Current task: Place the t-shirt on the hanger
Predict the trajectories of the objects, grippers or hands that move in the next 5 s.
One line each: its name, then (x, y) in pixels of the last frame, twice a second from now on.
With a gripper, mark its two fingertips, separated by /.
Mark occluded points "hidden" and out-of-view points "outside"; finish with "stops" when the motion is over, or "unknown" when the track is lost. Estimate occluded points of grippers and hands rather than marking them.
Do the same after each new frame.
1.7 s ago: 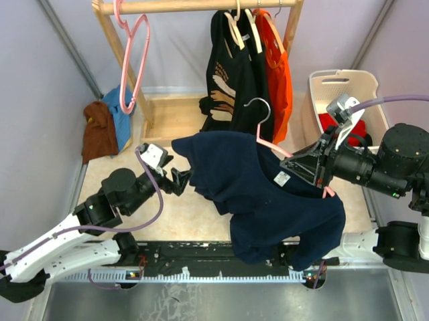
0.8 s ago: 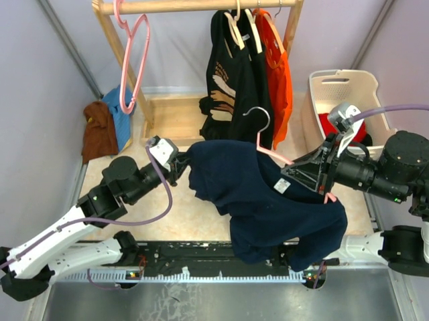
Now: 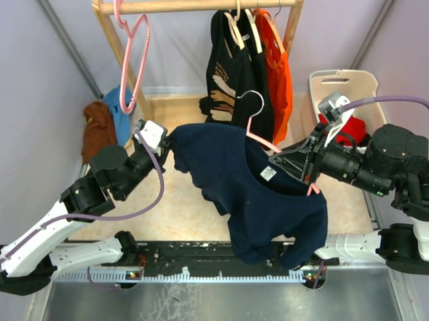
navy t-shirt: (253, 190) (256, 191) (260, 191) (256, 190) (251, 189) (245, 189) (239, 190) (234, 191) (227, 190) (220, 189) (217, 188)
pink hanger with metal hook: (247, 148) (253, 150) (260, 151) (260, 152) (259, 153) (253, 154) (238, 154) (223, 153) (210, 150) (199, 146) (193, 145)
robot's left gripper: (172, 137)/(173, 138) (171, 142)/(181, 148) (177, 150)/(181, 152) (164, 130)/(164, 130) (145, 126)/(145, 126) (136, 124)/(136, 124) (128, 123)/(137, 124) (141, 109)/(161, 114) (177, 122)/(191, 128) (189, 119)/(200, 125) (197, 120)/(202, 123)
robot's right gripper: (271, 155)/(272, 154) (279, 158)/(280, 157) (283, 158)/(284, 157) (287, 158)/(287, 157) (285, 159)/(286, 158) (277, 165)/(278, 164) (261, 167)/(262, 166) (242, 160)/(243, 159) (227, 152)/(228, 152) (217, 150)/(218, 149) (210, 149)/(211, 149)

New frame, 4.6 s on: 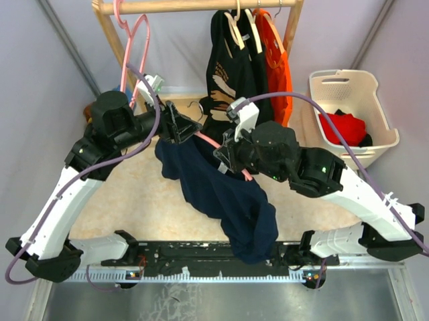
navy t-shirt: (219, 189) (216, 187) (211, 178) (203, 160) (193, 139) (188, 132) (190, 135) (196, 142) (204, 148) (203, 147) (207, 150)
pink hanger with metal hook: (198, 146) (192, 144) (186, 131) (175, 107) (159, 79) (151, 69) (152, 75) (153, 84) (153, 95) (147, 98) (149, 100)
robot's left gripper: (191, 118)/(202, 124) (199, 121)/(201, 122) (199, 113)/(199, 113) (186, 82)/(186, 82) (166, 44)/(166, 44) (153, 34)/(153, 34) (155, 41)/(155, 41) (156, 48)/(156, 48) (157, 66)/(157, 66) (148, 74)/(148, 74) (152, 77)/(152, 77)
robot's right gripper: (216, 150)/(217, 150) (209, 149)/(210, 149) (203, 143)/(211, 138) (223, 140)/(242, 131) (265, 135)/(282, 129) (257, 137)/(273, 132) (259, 131)/(259, 131) (263, 127)/(263, 127) (268, 112)/(268, 112) (253, 97)/(253, 97) (263, 104)/(263, 104)

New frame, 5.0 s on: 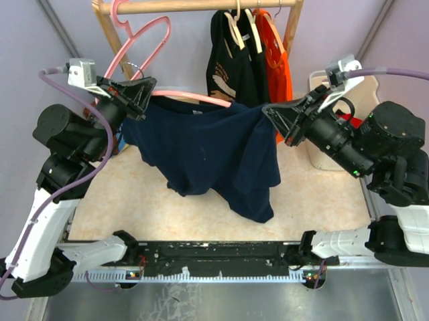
navy t-shirt: (208, 150) (213, 153) (217, 163) (198, 164) (195, 164) (193, 164) (194, 164) (194, 165) (193, 165) (194, 165) (200, 163)
pink hanger with metal hook: (149, 100) (154, 106) (155, 113) (159, 121) (159, 121) (158, 121) (160, 122) (161, 123) (160, 123) (160, 123) (166, 125)
robot's left gripper: (153, 77)/(153, 77) (160, 83)/(160, 83) (164, 89)/(164, 89) (165, 94)/(165, 94) (162, 89)/(162, 89) (166, 92)/(166, 92) (167, 93)/(167, 93) (167, 95)/(167, 95) (167, 96)/(167, 96) (168, 96)/(168, 96) (176, 99)/(176, 99)
robot's right gripper: (264, 105)/(264, 105) (264, 114)/(264, 114) (254, 134)/(254, 134) (240, 156)/(244, 150) (247, 132)/(254, 128) (231, 134)/(242, 128) (235, 146)/(244, 140) (235, 145)/(242, 140) (237, 143)/(238, 142) (234, 138)/(234, 138) (209, 121)/(209, 121)

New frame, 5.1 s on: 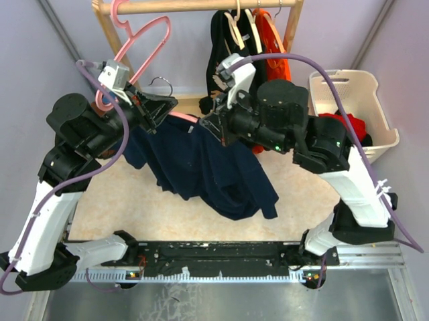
navy t-shirt: (201, 163) (201, 162) (198, 162) (194, 162) (194, 163) (198, 170) (194, 172) (191, 174) stops
pink hanger with metal hook: (168, 126) (171, 128) (172, 129) (172, 130) (175, 131) (176, 136) (172, 139) (168, 143) (162, 146) stops
robot's left gripper: (176, 99)/(176, 99) (179, 102)/(179, 102) (181, 104)/(181, 104) (182, 105)/(182, 105) (183, 106)/(183, 106) (185, 110)/(185, 110) (185, 109)/(185, 109) (176, 118)/(176, 118) (166, 123)/(166, 123) (168, 124)/(168, 124) (172, 126)/(172, 126)
robot's right gripper: (200, 120)/(200, 120) (191, 120)/(191, 120) (195, 121)/(197, 120) (194, 123)/(198, 119) (200, 125)/(206, 119) (201, 133)/(204, 129) (226, 140)/(241, 130) (249, 160)/(264, 152) (241, 161)/(257, 152) (237, 156)/(248, 149) (242, 150)/(242, 149)

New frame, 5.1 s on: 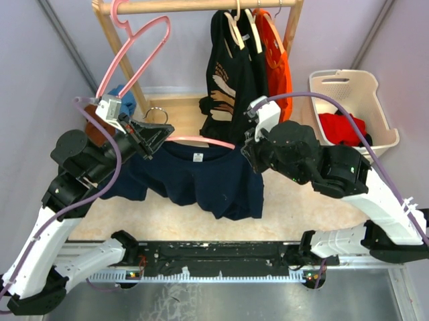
pink hanger with metal hook: (165, 148) (168, 148) (168, 148) (168, 148) (169, 147) (172, 148) stops
robot's left gripper: (173, 126)/(173, 126) (177, 126)/(177, 126) (177, 126)/(177, 126) (177, 125)/(177, 125) (179, 124)/(179, 124) (181, 121)/(181, 121) (184, 125)/(184, 125) stops
robot's right gripper: (242, 149)/(242, 149) (234, 146)/(234, 146) (241, 154)/(252, 147) (243, 154)/(247, 151) (246, 154)/(248, 152) (250, 151)/(252, 149) (242, 149)/(250, 142) (242, 155)/(244, 153) (243, 155)/(244, 154) (242, 151)/(244, 149) (240, 148)/(247, 142)

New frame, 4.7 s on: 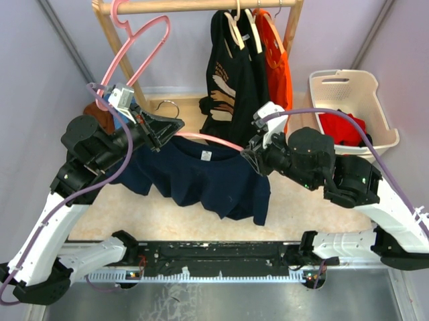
navy t-shirt: (194, 175) (194, 176) (194, 176) (193, 175) (193, 175) (194, 175) (193, 175) (193, 176) (189, 178) (191, 184) (191, 190)
pink hanger with metal hook: (174, 145) (176, 147) (176, 147) (176, 147) (175, 148) (175, 148) (174, 147) (175, 148) (176, 151) (181, 162) (177, 170)
robot's left gripper: (184, 122)/(184, 122) (185, 124)/(185, 124) (185, 124)/(185, 124) (185, 124)/(185, 124) (185, 125)/(185, 125) (185, 124)/(185, 124) (185, 124)/(185, 124) (184, 125)/(184, 125) (185, 128)/(186, 129) (193, 140)/(193, 140) (188, 150)/(188, 151)
robot's right gripper: (242, 150)/(244, 148) (243, 147)/(250, 142) (245, 153)/(249, 150) (247, 152)/(247, 152) (236, 148)/(236, 148) (226, 146)/(226, 146) (219, 149)/(222, 146) (220, 147)/(220, 147) (236, 144)/(236, 144) (228, 162)/(241, 147) (201, 156)/(212, 140)

